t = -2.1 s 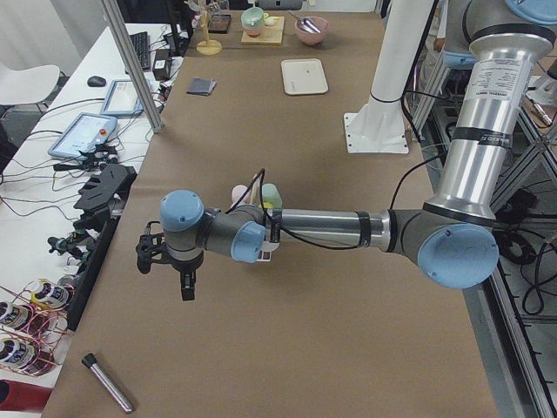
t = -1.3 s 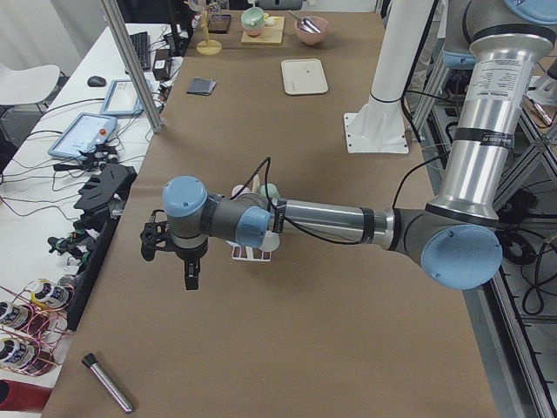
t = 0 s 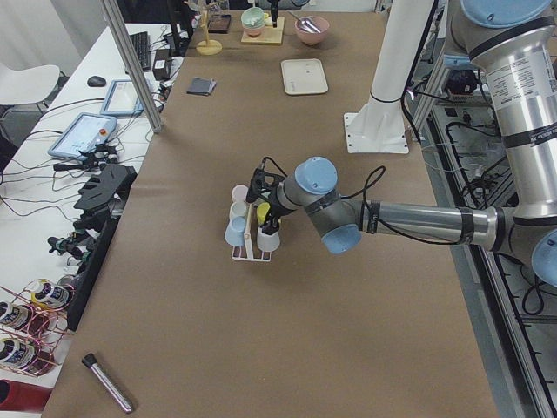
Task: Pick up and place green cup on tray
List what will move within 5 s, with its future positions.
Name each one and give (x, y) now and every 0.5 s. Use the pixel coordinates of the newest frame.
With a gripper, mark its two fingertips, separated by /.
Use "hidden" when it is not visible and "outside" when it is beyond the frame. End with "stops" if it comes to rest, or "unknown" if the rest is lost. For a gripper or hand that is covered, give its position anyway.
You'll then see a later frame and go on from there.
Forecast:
robot's left gripper: (265, 227)/(272, 200) (284, 229)/(291, 201) (292, 235)/(300, 208) (289, 235)/(297, 210) (291, 222)/(299, 198) (293, 216)/(301, 194) (298, 204)/(308, 185) (302, 202)/(312, 184) (305, 205)/(314, 188) (306, 201)/(316, 184) (303, 196)/(316, 193)
robot's right gripper: (278, 30)/(279, 22) (283, 39)/(283, 31) (287, 47)/(287, 40) (288, 55)/(289, 48) (291, 61)/(292, 53) (293, 63)/(294, 56) (295, 64)/(296, 58) stops

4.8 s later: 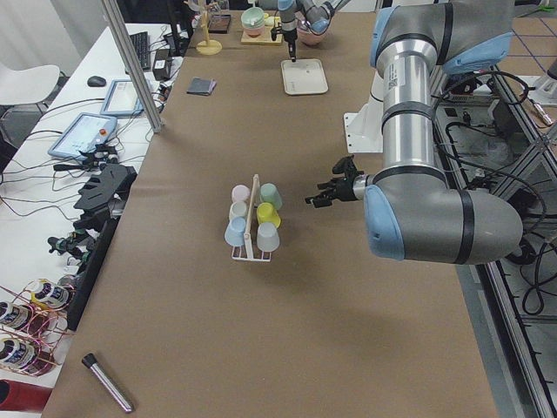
cream rectangular tray: (305, 77) (305, 77) (305, 77) (302, 77) (299, 77) (297, 79) (294, 80) (288, 76) (281, 71) (274, 71) (268, 79)
robot's left gripper: (306, 199)/(318, 189) (302, 190)/(314, 199) (302, 183)/(309, 205) (304, 185)/(307, 210) (305, 185)/(305, 209) (305, 186)/(304, 209) (302, 186)/(301, 209) (297, 187)/(297, 209) (291, 190)/(291, 212) stops
robot's right gripper: (296, 64)/(296, 62) (296, 64)/(296, 62) (296, 64)/(296, 63) (296, 64)/(296, 63) (296, 64)/(296, 64) (294, 65)/(294, 65) (290, 64)/(290, 64) (284, 58)/(284, 57) (281, 52)/(281, 51) (274, 51)/(274, 51) (267, 61)/(267, 61)

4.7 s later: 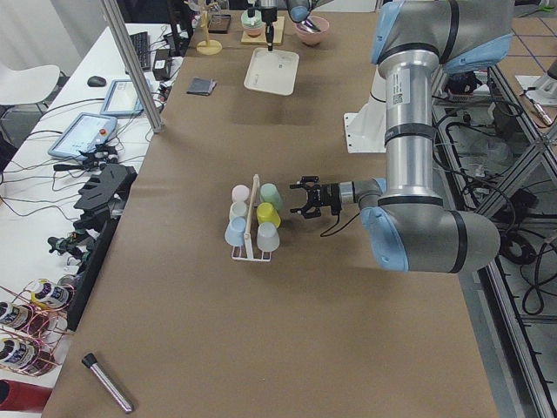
cream rectangular tray: (272, 71) (267, 83) (262, 94) (265, 107) (270, 120) (275, 134) (275, 136) stops
robot's left gripper: (290, 188)/(290, 210) (287, 187)/(288, 209) (285, 192)/(286, 214) (285, 192)/(286, 214) (284, 191)/(286, 213) (282, 191)/(283, 211) (279, 192)/(281, 213) (276, 191)/(278, 213) stops
robot's right gripper: (272, 53)/(272, 52) (264, 65)/(264, 65) (258, 81)/(258, 81) (264, 97)/(264, 96) (268, 106)/(269, 105) (269, 110)/(269, 109) (267, 110)/(267, 107) (262, 92)/(264, 87) (257, 68)/(259, 63) (266, 48)/(267, 43) (276, 34)/(277, 28)

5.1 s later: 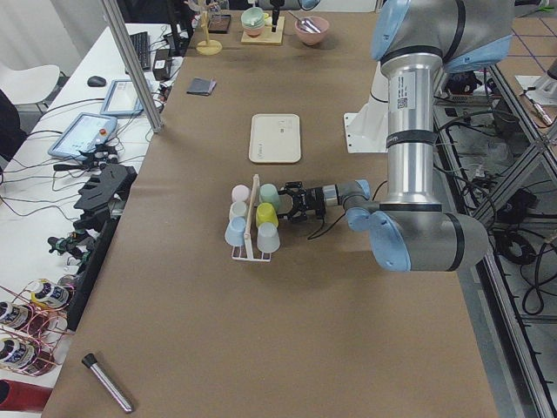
robot's left gripper: (275, 194)/(277, 215) (275, 183)/(277, 204) (275, 184)/(277, 204) (275, 187)/(276, 208) (274, 189)/(276, 209) (273, 190)/(275, 209) (272, 190)/(274, 208) stops
robot's right gripper: (276, 31)/(278, 25) (278, 15)/(280, 8) (277, 12)/(280, 5) (278, 12)/(280, 4) (280, 11)/(280, 4) (280, 12)/(281, 5) (283, 13)/(283, 7) stops

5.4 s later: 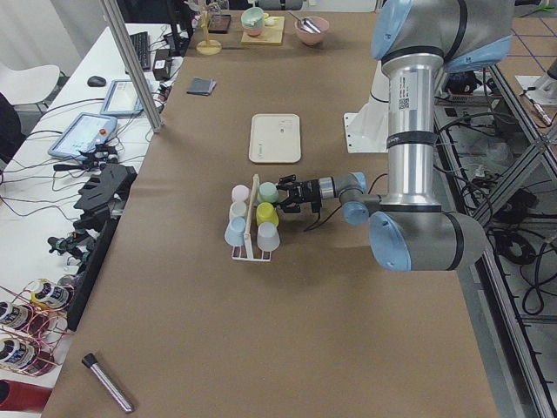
green cup: (267, 194) (267, 191) (268, 189) (268, 186) (268, 179) (269, 171) (272, 167) (276, 166) (282, 162) (289, 156) (290, 152)
robot's left gripper: (269, 190)/(270, 205) (269, 185)/(270, 201) (269, 183)/(270, 200) (269, 180)/(271, 197) (270, 172)/(271, 190) (270, 164)/(271, 183) (270, 156)/(273, 175) (273, 160)/(279, 171) (278, 156)/(285, 158) (285, 154)/(292, 150) (288, 151)/(293, 144)

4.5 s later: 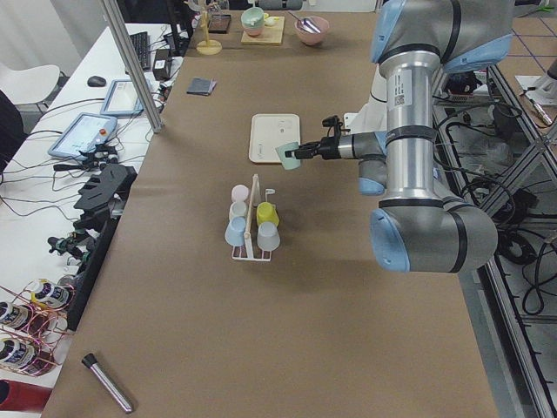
green cup: (289, 156) (290, 152) (290, 149) (278, 141) (265, 133) (258, 129) (259, 130) (261, 132) stops
robot's left gripper: (285, 154)/(292, 150) (288, 151)/(293, 143) (288, 152)/(293, 142) (281, 146)/(285, 135) (263, 136)/(266, 125) (258, 133)/(261, 122) (259, 134)/(262, 124) (260, 135)/(264, 124) (261, 136)/(265, 125) (263, 136)/(267, 122) (264, 128)/(269, 114)

